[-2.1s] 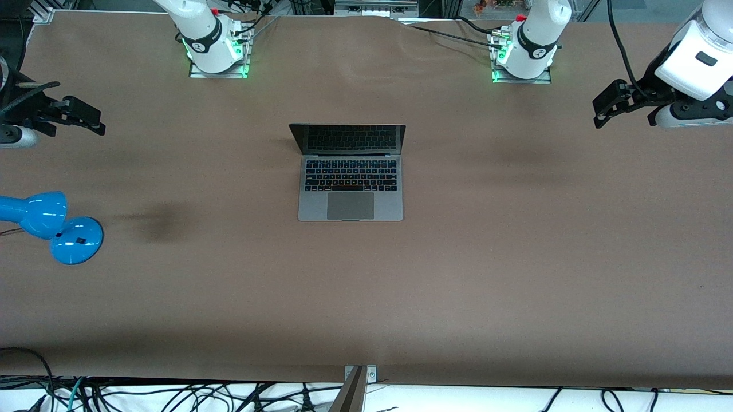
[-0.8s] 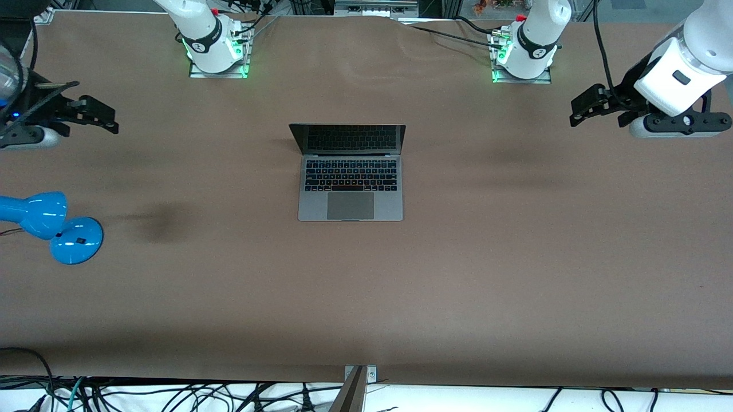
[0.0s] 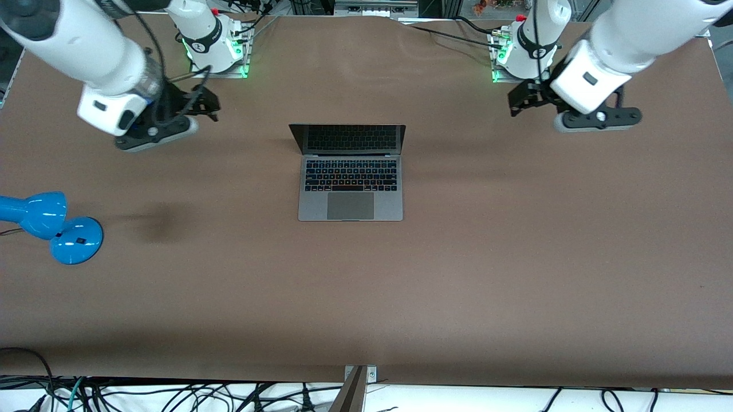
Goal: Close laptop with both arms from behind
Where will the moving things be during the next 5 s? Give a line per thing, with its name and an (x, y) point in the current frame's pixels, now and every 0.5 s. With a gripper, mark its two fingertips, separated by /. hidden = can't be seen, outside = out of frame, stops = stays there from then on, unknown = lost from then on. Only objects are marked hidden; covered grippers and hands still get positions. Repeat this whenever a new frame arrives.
grey laptop: (349, 172) (349, 172) (349, 172) (349, 172) (349, 172) (349, 172) (349, 172) (349, 175) (349, 180) (349, 186) (349, 187)
robot's left gripper: (514, 113)/(557, 110) (461, 113)/(502, 107) (420, 114)/(457, 106) (414, 101)/(423, 99) (396, 100)/(396, 100) (394, 108)/(394, 108) (393, 118)/(394, 118) (395, 125)/(395, 125) (395, 135)/(395, 135) (395, 153)/(395, 153) (396, 160)/(396, 160)
robot's right gripper: (173, 131)/(213, 119) (235, 118)/(273, 109) (258, 111)/(292, 103) (289, 95)/(308, 94) (299, 100)/(305, 99) (302, 104)/(303, 104) (300, 114)/(301, 114) (297, 126)/(297, 126) (295, 136)/(295, 136) (292, 146)/(293, 146) (293, 155)/(293, 155)

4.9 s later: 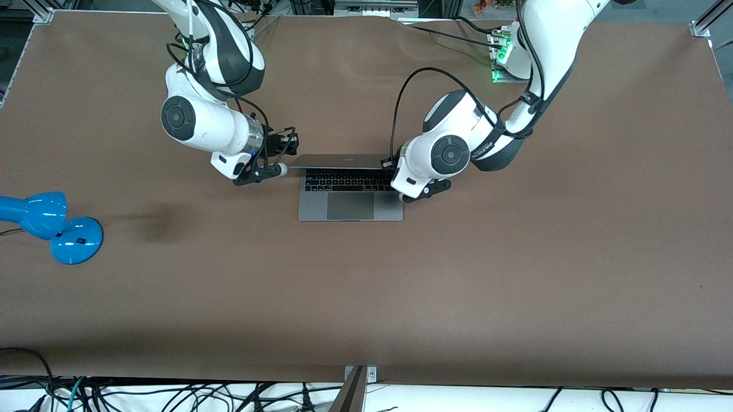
robot's left gripper: (396, 159)/(396, 159) (398, 165)/(398, 164) (397, 170)/(398, 170) (397, 175)/(397, 175) (399, 182)/(400, 182) (396, 187)/(397, 187) (396, 193)/(396, 193) (395, 195)/(395, 195) (395, 197)/(396, 196) (393, 202)/(401, 199) (400, 206)/(428, 197)
robot's right gripper: (293, 152)/(294, 152) (292, 169)/(292, 169) (297, 183)/(297, 183) (304, 194)/(305, 194) (300, 199)/(300, 199) (301, 201)/(301, 201) (302, 206)/(302, 206) (306, 210)/(306, 210) (307, 211)/(307, 211) (307, 213)/(310, 212) (294, 213)/(316, 204)

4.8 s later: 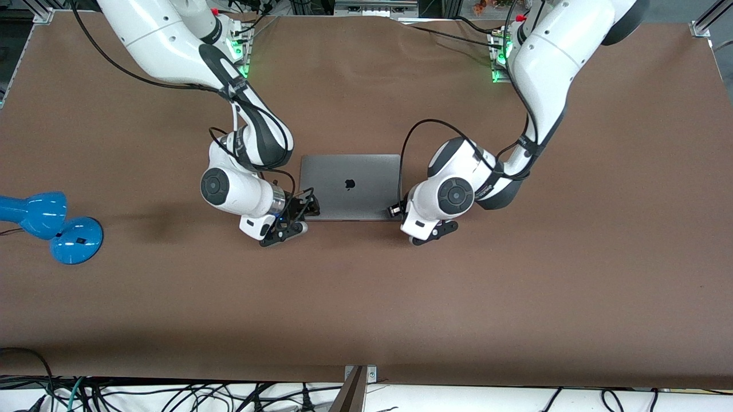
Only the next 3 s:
robot's left gripper: (394, 209)/(412, 202) (416, 197)/(449, 188) (460, 186)/(497, 179) (514, 172)/(558, 169) (552, 139)/(599, 139) (554, 110)/(602, 111) (557, 103)/(605, 105)
robot's right gripper: (304, 218)/(317, 212) (265, 196)/(295, 187) (199, 149)/(238, 147) (132, 115)/(174, 118) (90, 107)/(132, 116) (69, 124)/(111, 134) (69, 126)/(111, 137)

